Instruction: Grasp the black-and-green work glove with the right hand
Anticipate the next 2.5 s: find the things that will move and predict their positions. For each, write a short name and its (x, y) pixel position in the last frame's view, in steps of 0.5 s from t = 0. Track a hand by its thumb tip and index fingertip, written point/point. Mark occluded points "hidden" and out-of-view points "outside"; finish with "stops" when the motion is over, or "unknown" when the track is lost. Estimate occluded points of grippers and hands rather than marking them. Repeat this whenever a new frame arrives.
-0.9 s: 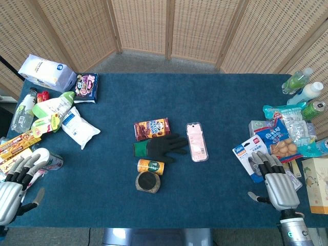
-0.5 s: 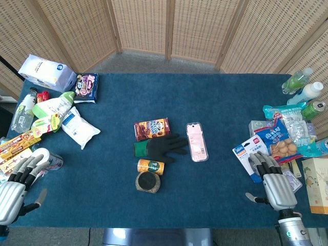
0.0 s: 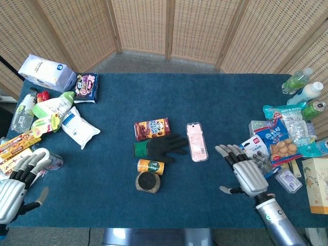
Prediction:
left robot hand: (47, 188)/(50, 161) (49, 187)/(52, 159) (49, 186)/(51, 157) (44, 186)/(45, 157) (41, 187)/(40, 157) (40, 186)/(39, 157)
right robot hand: (221, 188)/(216, 147) (191, 174)/(179, 137) (177, 165)/(165, 132) (172, 167)/(157, 137) (167, 168)/(151, 143) (159, 162)/(151, 146)

